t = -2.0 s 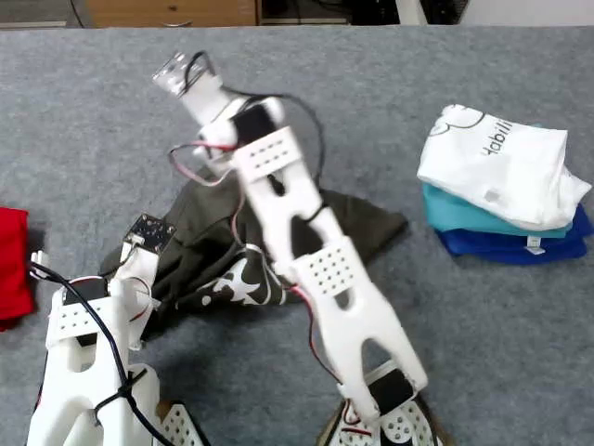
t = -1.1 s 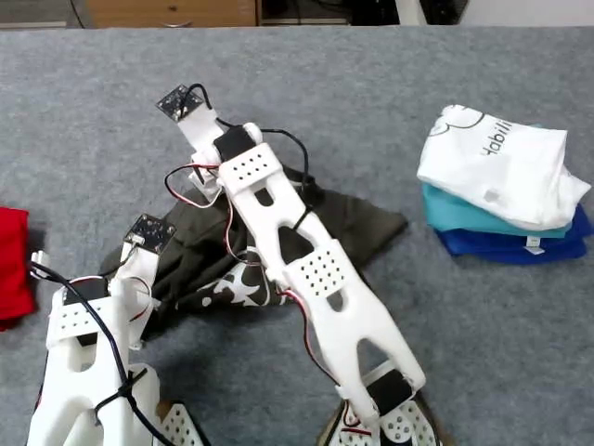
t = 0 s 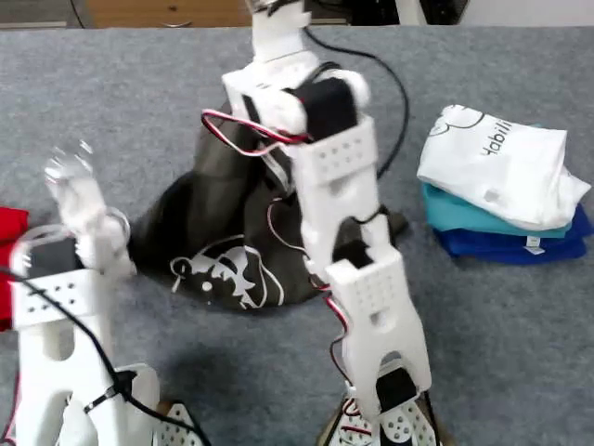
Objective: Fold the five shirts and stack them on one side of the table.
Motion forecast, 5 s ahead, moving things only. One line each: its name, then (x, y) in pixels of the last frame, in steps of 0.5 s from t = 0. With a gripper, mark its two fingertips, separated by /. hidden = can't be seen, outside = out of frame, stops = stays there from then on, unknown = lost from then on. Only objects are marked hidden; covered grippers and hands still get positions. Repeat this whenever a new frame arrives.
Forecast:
dark olive printed T-shirt: (256, 220) (269, 181) (262, 227) stops
left gripper: (117, 257)/(128, 258) (121, 194)/(137, 194) (151, 232)/(163, 236) (177, 236)/(195, 240) (202, 240)/(226, 243) (224, 245)/(251, 249) (231, 258)/(255, 261) (225, 255)/(246, 258) (225, 260)/(236, 263) (214, 258)/(224, 261) (200, 252)/(211, 256)
right gripper: (236, 100)/(247, 96) (313, 26)/(325, 23) (323, 164)/(334, 161) (327, 174)/(337, 171) (332, 183)/(341, 182) (335, 190)/(344, 190) stops

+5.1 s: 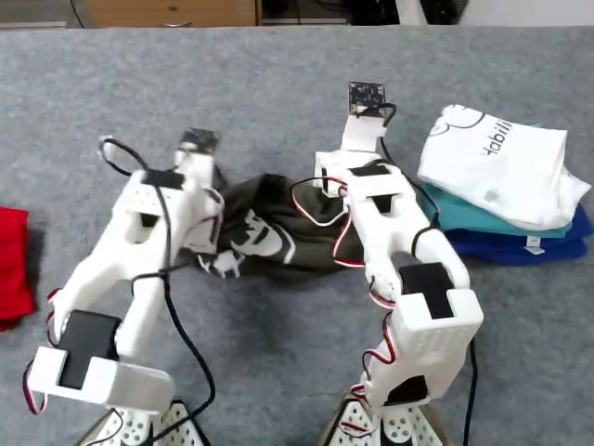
left gripper: (198, 251)/(209, 255) (192, 250)/(205, 255) (186, 249)/(201, 255) (190, 248)/(210, 255) (199, 253)/(210, 258) (195, 247)/(208, 251) (189, 239)/(206, 244) (188, 242)/(206, 248) (203, 245)/(216, 251) (204, 256)/(212, 259) (215, 261)/(225, 265)

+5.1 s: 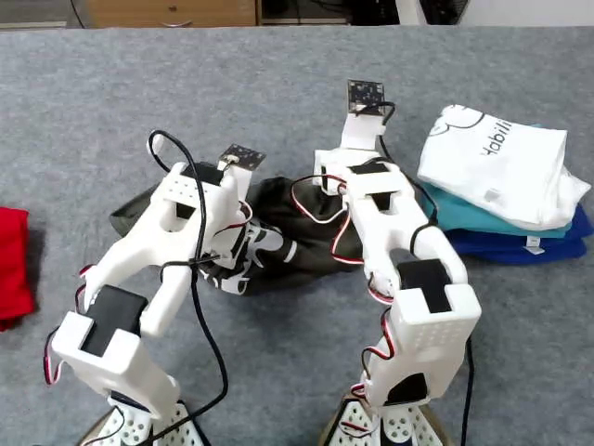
dark olive printed T-shirt: (258, 230) (258, 230) (260, 229) (283, 207) (298, 191) (302, 186) (333, 240) (302, 191) (263, 140) stops
left gripper: (217, 261)/(228, 266) (200, 257)/(208, 260) (200, 254)/(207, 257) (187, 200)/(196, 202) (129, 158)/(138, 160) (0, 135)/(11, 137) (3, 198)/(16, 199) (20, 147)/(34, 149) (45, 64)/(58, 67) (75, 63)/(85, 65) (102, 53)/(111, 55)
right gripper: (336, 188)/(344, 188) (336, 188)/(344, 188) (338, 183)/(347, 183) (375, 118)/(385, 119) (449, 62)/(460, 63) (580, 19)/(592, 20) outside (546, 15)/(559, 16) (403, 1)/(418, 1) (377, 6)/(389, 5) (365, 13)/(375, 10)

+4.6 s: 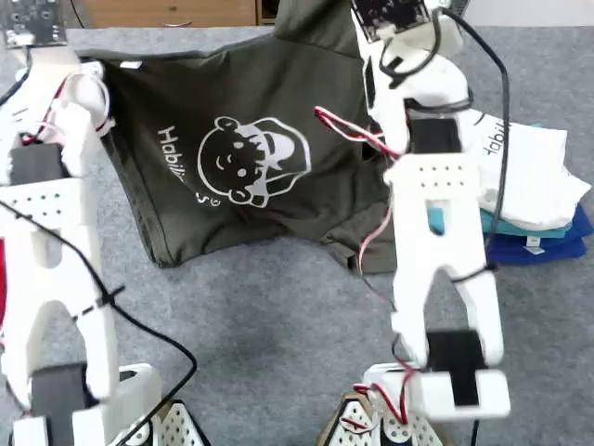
dark olive printed T-shirt: (257, 142) (260, 138) (263, 141) (260, 135) (260, 121) (306, 163) (339, 325) (274, 242) (263, 215) (255, 201) (257, 236)
left gripper: (81, 63)/(91, 65) (107, 50)/(116, 52) (123, 67)/(132, 68) (94, 51)/(104, 52) (54, 17)/(65, 19) (14, 144)/(30, 146) (0, 286)/(7, 290) (23, 207)/(38, 209) (56, 139)/(67, 140) (85, 97)/(94, 99) (103, 170)/(112, 172)
right gripper: (372, 7)/(383, 6) (363, 14)/(373, 11) (347, 30)/(357, 27) (361, 7)/(371, 5) outside (536, 0)/(553, 0) (580, 190)/(592, 193) (434, 16)/(456, 14) (375, 24)/(390, 20) (329, 45)/(339, 40) (340, 122)/(349, 117)

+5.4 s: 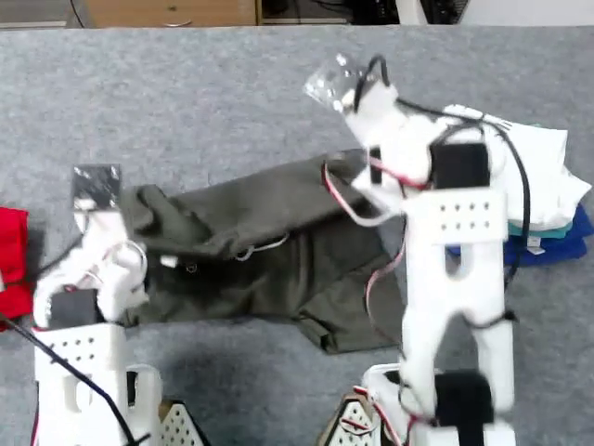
left gripper: (125, 254)/(134, 256) (126, 277)/(134, 279) (126, 295)/(136, 297) (118, 305)/(137, 309) (118, 289)/(140, 292) (123, 280)/(143, 281) (125, 286)/(144, 287) stops
right gripper: (356, 185)/(364, 177) (372, 258)/(378, 250) (377, 295)/(383, 287) (375, 305)/(386, 290) (349, 291)/(366, 271) (331, 285)/(351, 267) (328, 295)/(350, 279) (330, 303)/(350, 289) (335, 310)/(351, 299) (340, 317)/(352, 309) (341, 309)/(352, 302)

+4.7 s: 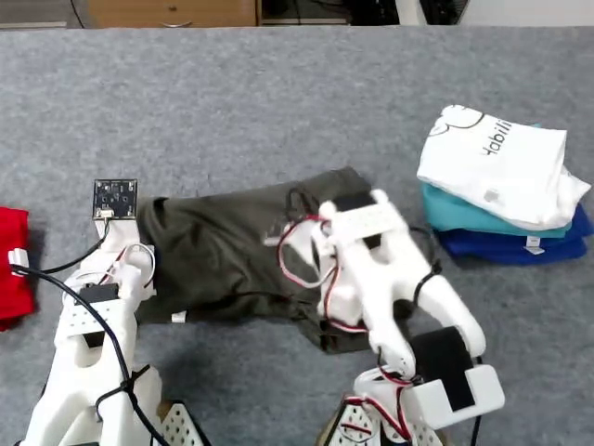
dark olive printed T-shirt: (265, 257) (265, 257) (265, 257) (265, 257) (265, 257) (262, 257) (256, 257) (254, 256) stops
left gripper: (126, 285)/(145, 286) (126, 285)/(145, 286) (126, 285)/(145, 286) (126, 281)/(145, 281) (123, 250)/(148, 247) (115, 217)/(141, 208) (97, 223)/(117, 214) (96, 209)/(120, 204) (108, 235)/(136, 234) (121, 295)/(151, 296) (110, 298)/(137, 296)
right gripper: (343, 320)/(353, 313) (340, 302)/(351, 294) (335, 317)/(355, 305) (332, 340)/(351, 330) (327, 252)/(350, 237) (325, 199)/(349, 185) (346, 187)/(363, 177) (356, 168)/(376, 156) (341, 224)/(363, 210) (310, 335)/(333, 321) (311, 346)/(324, 336)

